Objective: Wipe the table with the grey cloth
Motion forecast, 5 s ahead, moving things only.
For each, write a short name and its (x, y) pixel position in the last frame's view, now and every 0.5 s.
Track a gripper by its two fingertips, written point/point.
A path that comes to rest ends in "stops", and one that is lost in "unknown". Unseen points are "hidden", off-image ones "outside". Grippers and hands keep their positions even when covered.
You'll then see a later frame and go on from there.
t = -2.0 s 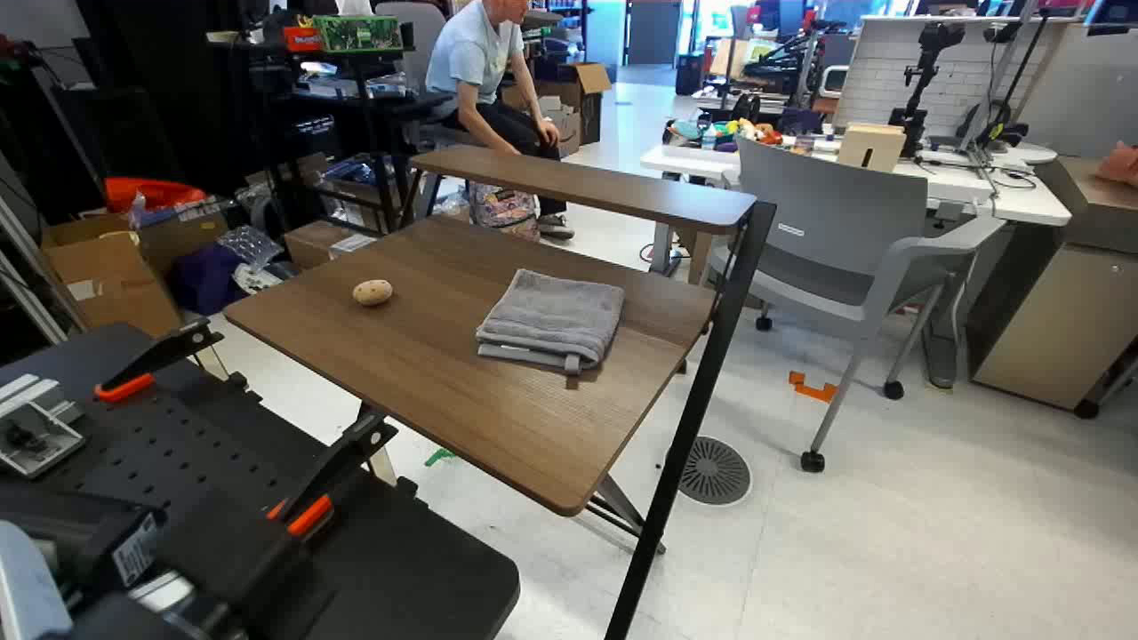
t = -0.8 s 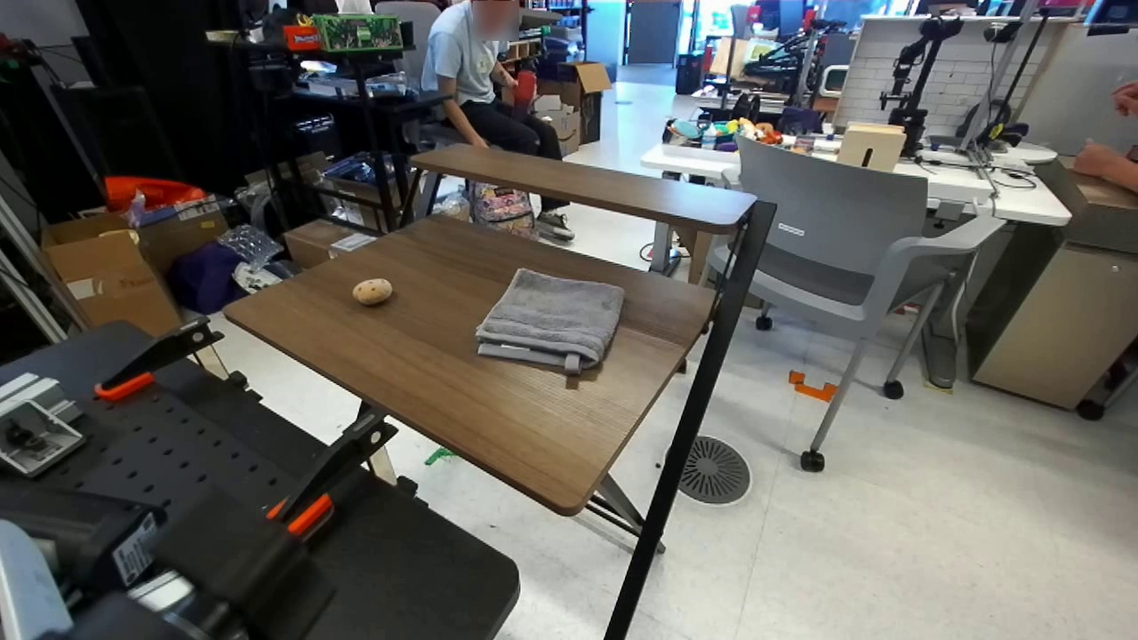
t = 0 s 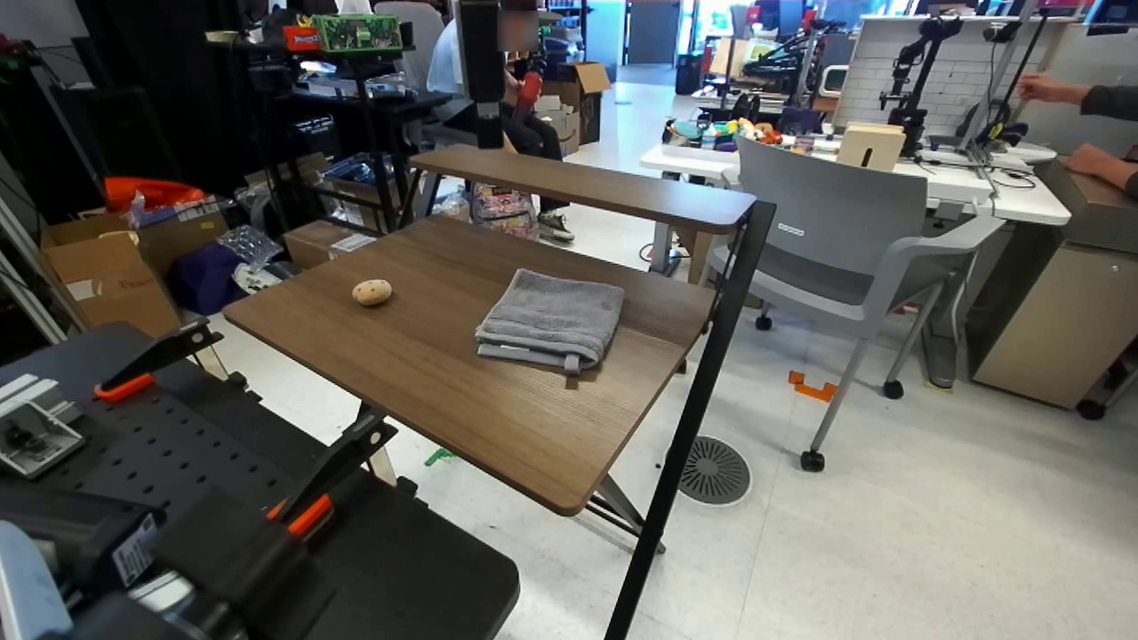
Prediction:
grey cloth: (551, 320) (551, 320) (551, 320) (551, 320) (546, 320) (559, 322) (610, 333) (610, 341) (599, 348) (520, 346) (459, 337)
gripper: (492, 146)/(488, 125) (494, 170)/(494, 146) (509, 305)/(519, 275) (550, 332)/(569, 299) (541, 341)/(562, 309) (548, 354)/(575, 326) (597, 373)/(638, 353) (613, 380)/(649, 361) (606, 386)/(624, 359) (532, 380)/(536, 352) (471, 369)/(474, 342)

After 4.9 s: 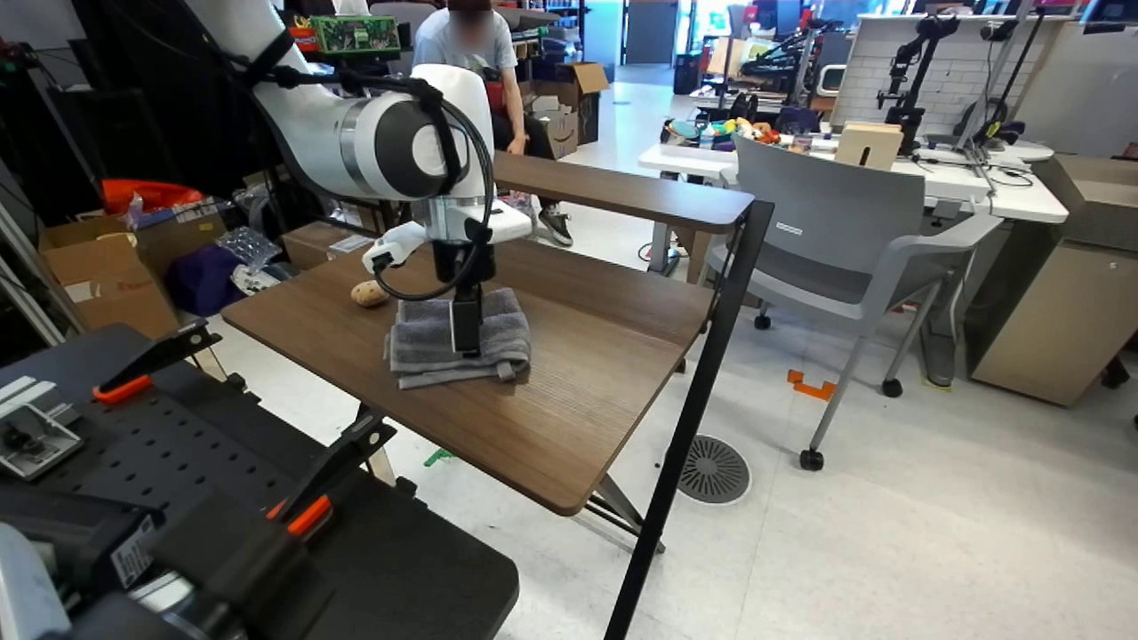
grey cloth: (459, 338) (457, 333) (457, 329) (457, 329) (458, 302) (459, 273) (449, 262) (441, 258) (470, 268) (529, 297) (469, 326)
gripper: (473, 370)/(476, 342) (468, 365)/(476, 337) (470, 354)/(479, 326) (470, 353)/(480, 325) (491, 322)/(506, 290) (468, 292)/(484, 263) (433, 261)/(449, 232) (419, 275)/(433, 246) (443, 284)/(457, 254) (526, 327)/(543, 297) (481, 357)/(487, 329)

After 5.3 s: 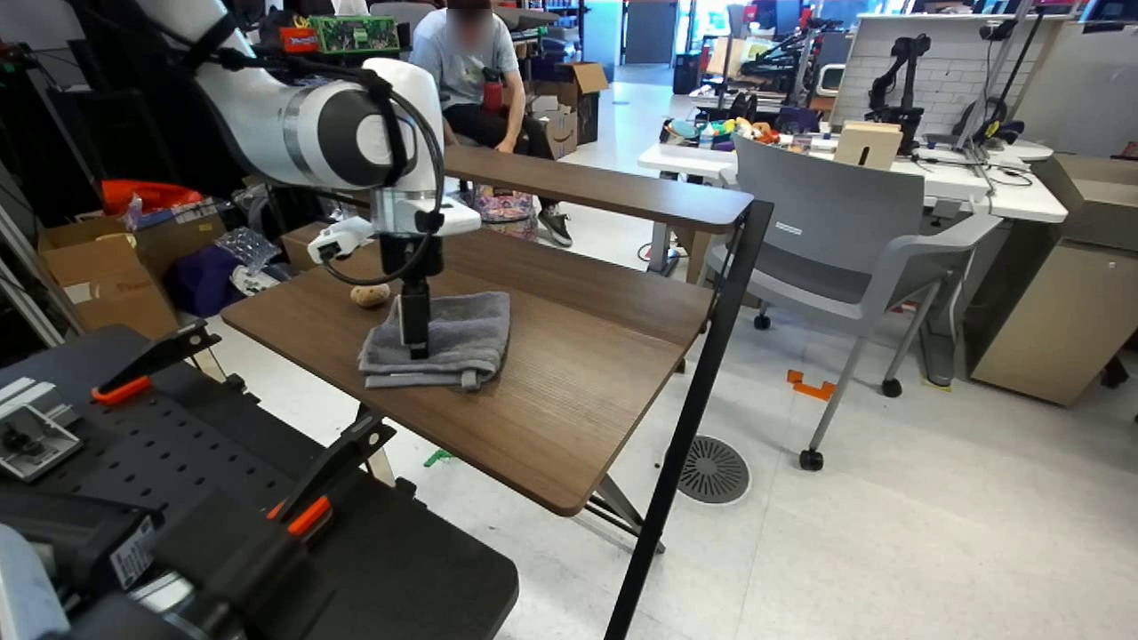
grey cloth: (437, 341) (461, 385) (515, 375) (572, 361) (629, 347) (566, 295) (480, 269) (395, 251) (393, 249) (402, 260) (402, 260)
gripper: (423, 363)/(424, 339) (434, 397)/(438, 381) (515, 423)/(531, 403) (590, 409)/(617, 384) (597, 369)/(630, 341) (543, 312)/(568, 280) (455, 288)/(464, 252) (388, 274)/(379, 237) (393, 274)/(382, 237) (391, 267)/(375, 231) (372, 233)/(351, 199)

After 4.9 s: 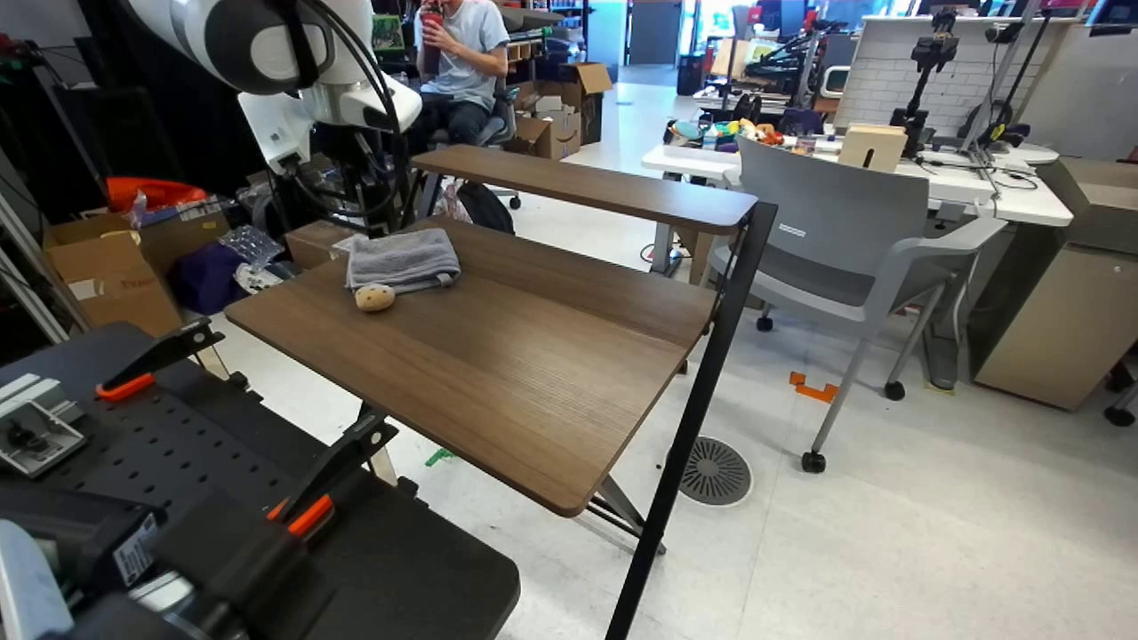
toy potato: (373, 297) (373, 297) (381, 297) (389, 296) (391, 296) (391, 297) (391, 297) (392, 297) (413, 295) (487, 286) (536, 288)
gripper: (375, 233)/(354, 198) (363, 258)/(346, 233) (361, 312)/(350, 288) (375, 333)/(370, 316) (383, 315)/(375, 291) (404, 293)/(396, 268) (408, 293)/(400, 267) (400, 305)/(394, 279) (398, 313)/(397, 296) (475, 298)/(476, 292) (585, 286)/(587, 281)

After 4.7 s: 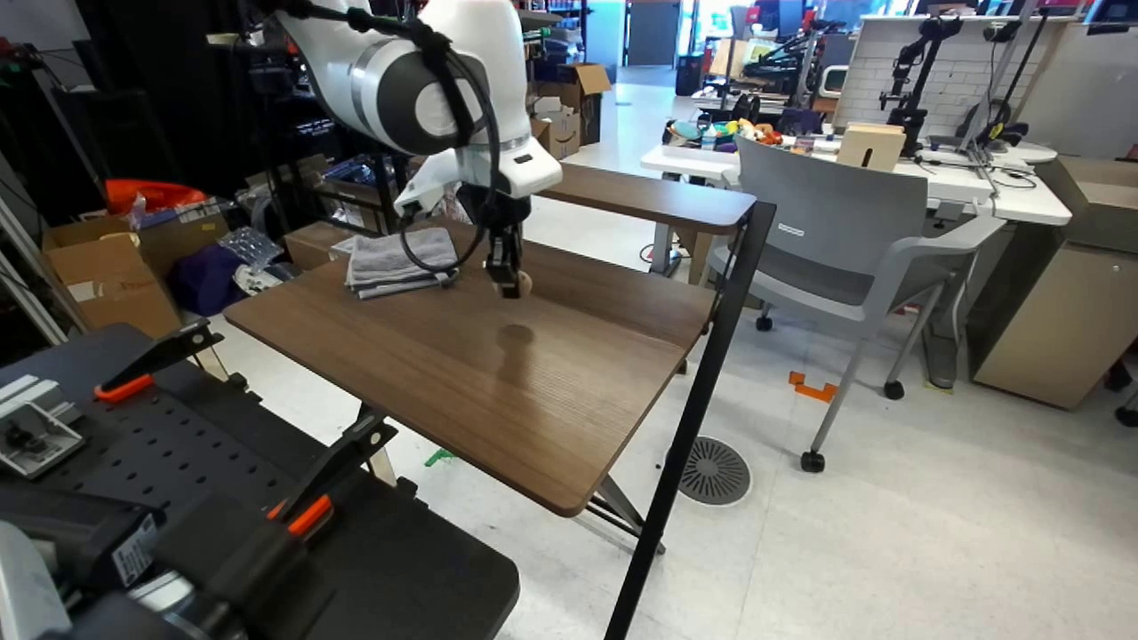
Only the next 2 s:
toy potato: (512, 283) (547, 290) (582, 297) (615, 304) (615, 304)
gripper: (514, 295)/(515, 290) (609, 281)/(612, 276) (621, 304)/(631, 291) (588, 292)/(610, 257) (534, 249)/(552, 203)

